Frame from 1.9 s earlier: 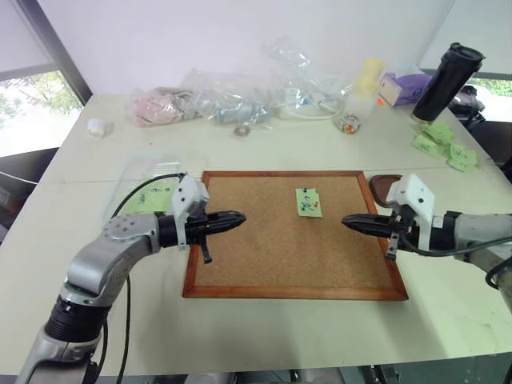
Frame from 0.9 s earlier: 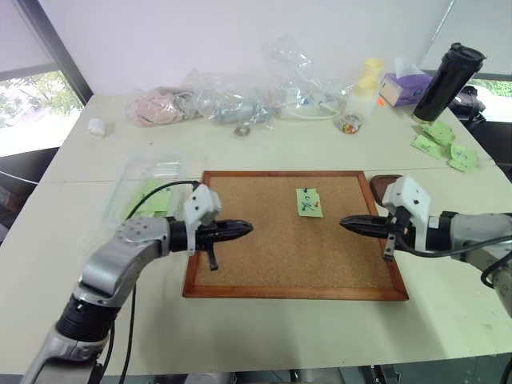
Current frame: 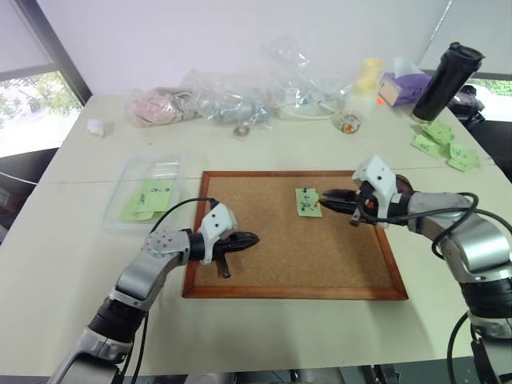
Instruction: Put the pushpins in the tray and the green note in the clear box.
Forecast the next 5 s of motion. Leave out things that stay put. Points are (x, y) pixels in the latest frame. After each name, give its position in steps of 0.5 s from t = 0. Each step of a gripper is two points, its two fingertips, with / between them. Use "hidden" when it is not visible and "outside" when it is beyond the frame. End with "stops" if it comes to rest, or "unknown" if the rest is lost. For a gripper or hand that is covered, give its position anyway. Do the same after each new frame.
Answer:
dark blue pushpin: (305, 190) (305, 190) (303, 190) (320, 188) (364, 181) (390, 179) hidden hidden hidden hidden hidden
right gripper: (318, 201)/(322, 194) (299, 193)/(309, 182) (299, 191)/(305, 186) (316, 188)/(320, 185) (362, 181)/(365, 179) (384, 180)/(388, 177) (359, 188)/(370, 180) (333, 196)/(352, 182) (317, 202)/(335, 190) (316, 203)/(328, 194) (315, 203)/(322, 198)

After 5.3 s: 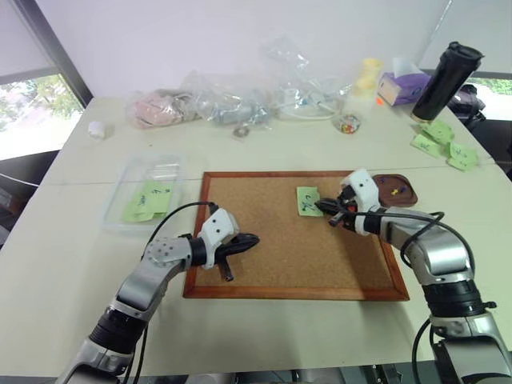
green paper note: (310, 202) (309, 202) (309, 202) (308, 202) (307, 202) (308, 202) (305, 202) (302, 202) (297, 208) (289, 215) (285, 214)
red pushpin: (317, 204) (357, 186) (380, 188) hidden (394, 189) stops
left gripper: (260, 240)/(258, 237) (260, 241)/(258, 238) (260, 241)/(258, 238) (259, 241)/(257, 238) (258, 241)/(257, 238) (258, 241)/(257, 238) (258, 239)/(257, 236) (258, 236)/(256, 233) (268, 220)/(260, 213) (289, 200)/(272, 188) (294, 202)/(282, 196)
right gripper: (314, 203)/(318, 201) (351, 186)/(361, 183) (372, 189)/(388, 184) (367, 183)/(386, 176) (308, 205)/(322, 192) (294, 212)/(307, 199) (293, 211)/(302, 201) (291, 210)/(296, 203) (288, 216)/(291, 211) (283, 225)/(286, 219) (281, 222)/(283, 217)

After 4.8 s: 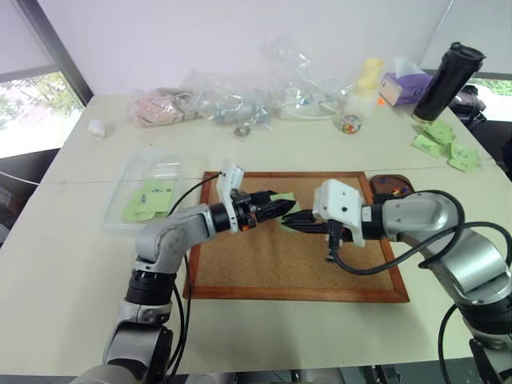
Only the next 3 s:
green paper note: (286, 213) (284, 215) (266, 217) (260, 223) (245, 212) (206, 182) (149, 165)
left gripper: (296, 202)/(279, 194) (291, 202)/(287, 200) (274, 204)/(271, 202) (270, 210)/(267, 208) (253, 199)/(250, 197) (212, 168)/(209, 166) (153, 150)/(150, 149)
right gripper: (281, 222)/(283, 217) (282, 222)/(282, 217) (342, 191)/(344, 188) (387, 189)/(393, 186) (369, 194)/(379, 185) (325, 209)/(335, 189) (287, 223)/(297, 192)

